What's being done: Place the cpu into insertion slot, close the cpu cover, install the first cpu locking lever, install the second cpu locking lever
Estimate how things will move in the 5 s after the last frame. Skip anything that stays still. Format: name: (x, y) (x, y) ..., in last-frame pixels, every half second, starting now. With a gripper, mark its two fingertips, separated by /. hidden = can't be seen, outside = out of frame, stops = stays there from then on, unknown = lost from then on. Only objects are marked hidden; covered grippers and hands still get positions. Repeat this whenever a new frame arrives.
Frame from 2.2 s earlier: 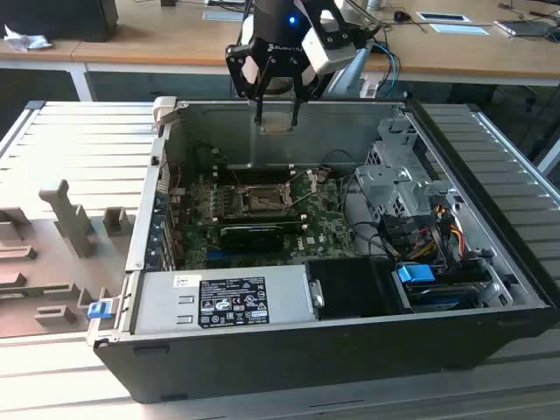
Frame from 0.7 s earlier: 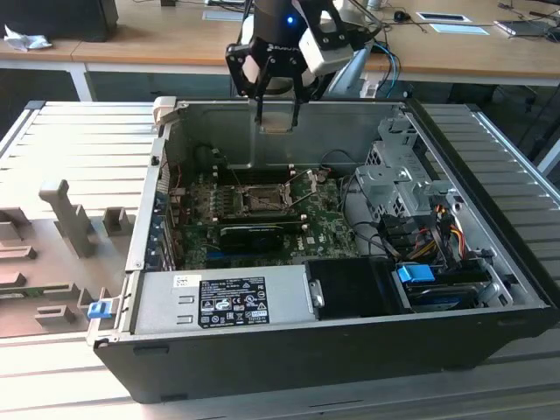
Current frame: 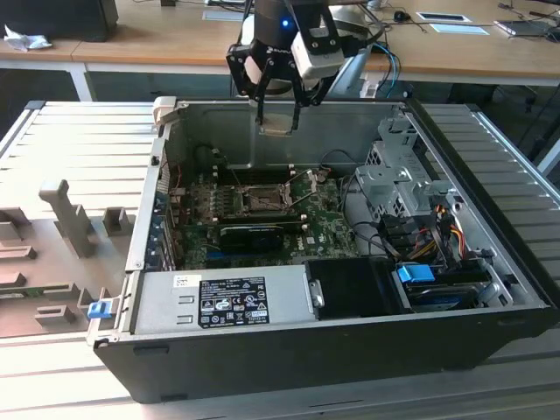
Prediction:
gripper: (293, 127)/(263, 123) (293, 129)/(263, 125) (293, 130)/(264, 125) (293, 131)/(265, 125) (294, 132)/(266, 125) (295, 133)/(267, 125) (295, 134)/(268, 125) (295, 135)/(269, 125) (295, 138)/(269, 127) stops

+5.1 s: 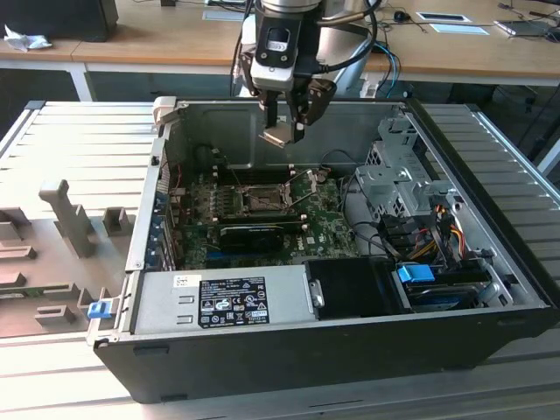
gripper: (295, 141)/(273, 128) (295, 142)/(273, 129) (295, 143)/(274, 129) (295, 143)/(274, 129) (295, 144)/(275, 130) (295, 145)/(276, 130) (294, 146)/(278, 130) (293, 149)/(279, 132) (292, 151)/(279, 134) stops

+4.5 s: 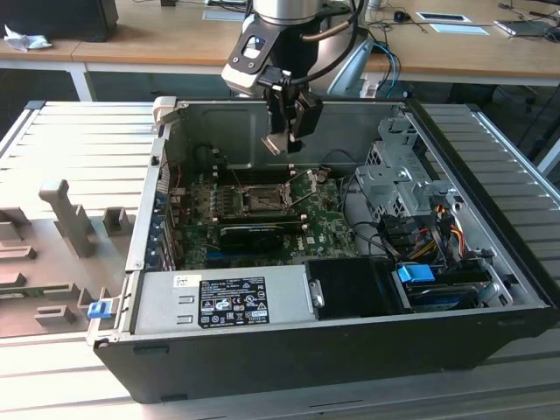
square silver CPU: (281, 143) (281, 145) (280, 147) (280, 150) (280, 152) (279, 156) (279, 161) (279, 166) (275, 172) (273, 176) (272, 180)
gripper: (292, 152)/(279, 136) (292, 154)/(279, 137) (292, 155)/(279, 138) (291, 156)/(280, 139) (290, 161)/(281, 143) (288, 166)/(280, 149) (287, 172)/(280, 154) (286, 177)/(281, 159) (283, 183)/(280, 165) (279, 188)/(276, 170) (279, 191)/(276, 172)

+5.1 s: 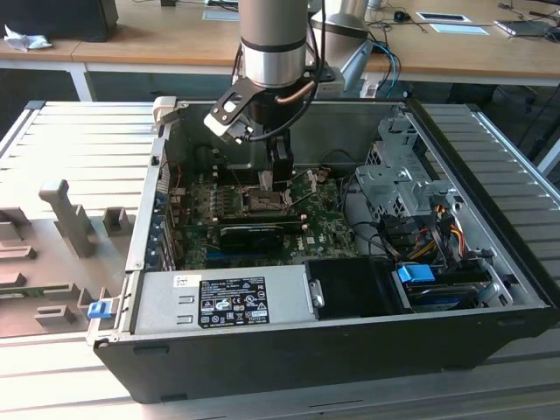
square silver CPU: (272, 180) (270, 182) (269, 184) (267, 186) (266, 189) (265, 192) (264, 195) stops
gripper: (279, 191)/(276, 173) (279, 194)/(275, 176) (277, 196)/(274, 178) (273, 196)/(270, 179) (271, 199)/(268, 181) (268, 203)/(265, 185) (267, 204)/(265, 187) (267, 206)/(265, 189) stops

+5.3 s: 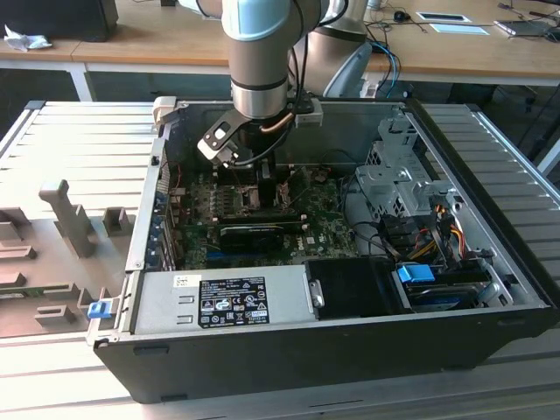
gripper: (267, 208)/(265, 185) (267, 205)/(265, 188) (267, 200)/(266, 194) (266, 196)/(266, 196) (266, 196)/(266, 195) (267, 194)/(267, 194) (267, 194)/(267, 194) (267, 192)/(267, 192) stops

